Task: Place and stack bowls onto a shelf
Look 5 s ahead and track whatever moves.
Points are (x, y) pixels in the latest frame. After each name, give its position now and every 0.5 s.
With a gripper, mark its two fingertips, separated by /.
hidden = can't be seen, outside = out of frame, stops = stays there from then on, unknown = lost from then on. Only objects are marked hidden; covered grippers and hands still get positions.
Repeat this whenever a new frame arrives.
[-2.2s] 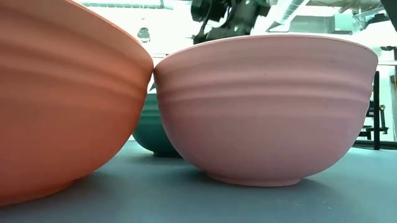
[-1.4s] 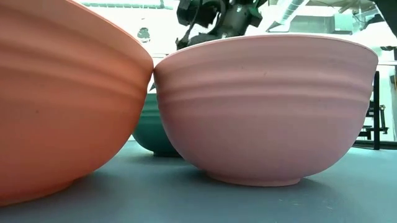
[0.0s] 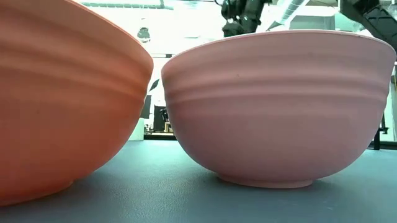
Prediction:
blue bowl: hidden hidden hidden hidden hidden hidden hidden hidden (141, 66) (159, 36) (168, 26)
left gripper: outside outside outside outside outside outside (77, 109)/(55, 114) (71, 110)/(65, 113) (113, 65)/(108, 68) (141, 35)/(136, 39) (153, 25)/(148, 27)
right gripper: (239, 57)/(244, 59) (246, 67)/(251, 69) (246, 72)/(251, 74) (249, 47)/(259, 48) (253, 22)/(267, 22) outside (252, 2)/(264, 0) outside outside (188, 2)/(202, 0) (185, 9)/(198, 6)

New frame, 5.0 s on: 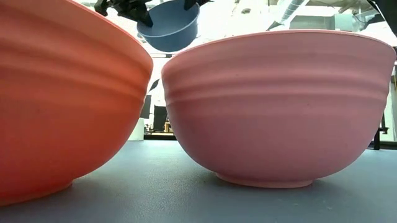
blue bowl: (168, 26) (177, 30) (190, 33) (211, 40) (232, 46) hidden hidden hidden hidden hidden hidden
left gripper: (153, 25)/(148, 27) (159, 23)/(155, 24) (164, 6)/(159, 8) outside outside outside outside outside outside outside outside
right gripper: (185, 9)/(198, 6) (195, 20)/(200, 19) (200, 24)/(204, 24) (221, 33)/(226, 34) (243, 43)/(247, 44) (247, 56)/(252, 58) (246, 64)/(254, 65) (245, 58)/(260, 60) (251, 36)/(271, 39) (257, 15)/(281, 18) (260, 3)/(284, 7)

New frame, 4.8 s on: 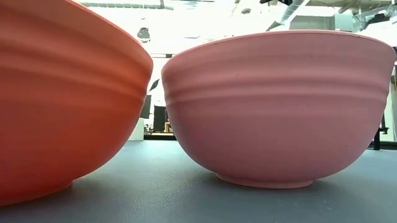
orange bowl: (53, 99) (45, 99) (38, 98) (40, 90) (86, 47) (157, 5) (169, 1) (171, 0) (175, 0) (180, 0) (184, 0)
left gripper: outside outside outside (58, 83)/(51, 86) (89, 45)/(83, 47) (133, 7)/(129, 9) outside outside outside outside outside
right gripper: (261, 2)/(288, 5) (259, 4)/(277, 9) (257, 6)/(267, 13) (255, 7)/(258, 17) (254, 7)/(257, 16) outside outside outside outside outside outside

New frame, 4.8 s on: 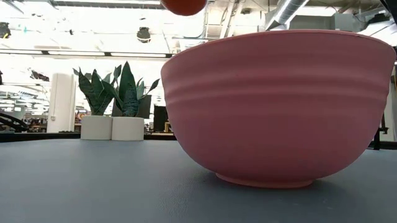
orange bowl: (184, 0) (184, 0) (203, 11) (225, 27) (233, 33) hidden hidden hidden hidden hidden hidden
left gripper: outside outside outside outside outside outside outside outside outside (128, 3)/(124, 1) (167, 53)/(145, 53)
right gripper: outside outside (218, 9)/(221, 11) (242, 23)/(246, 25) (249, 33)/(254, 35) (249, 50)/(253, 52) (247, 56)/(255, 58) (243, 41)/(261, 43) (243, 41)/(261, 43) (243, 45)/(261, 46) (247, 36)/(264, 40)

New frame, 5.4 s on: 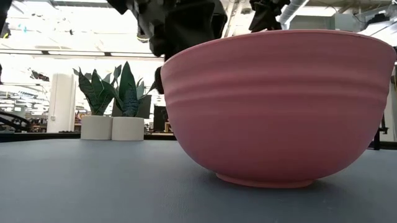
pink bowl: (278, 107) (243, 98) (207, 88) (238, 105) (228, 99) (204, 60) (180, 22) (171, 5) (174, 2) (178, 0) (183, 0)
left gripper: (198, 93)/(161, 94) (182, 96)/(160, 98) (166, 99)/(159, 103) (174, 93)/(145, 99) (167, 93)/(159, 97) (160, 55)/(153, 58) (152, 17)/(147, 19) outside outside outside outside
right gripper: (249, 30)/(267, 34) (250, 30)/(267, 34) (250, 30)/(268, 33) (251, 30)/(253, 35) (251, 30)/(253, 34) outside outside outside outside outside outside

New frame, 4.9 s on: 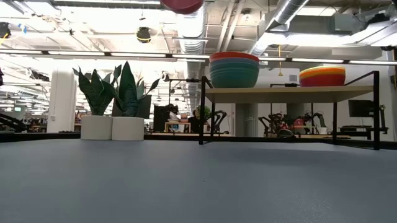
pink bowl: (182, 0) (187, 0) (202, 8) (224, 21) (234, 37) (235, 55) (235, 58) stops
right gripper: outside outside outside (251, 24)/(255, 27) (251, 34)/(255, 36) (251, 50)/(256, 52) (246, 44)/(261, 47) outside outside outside (351, 3)/(362, 28)

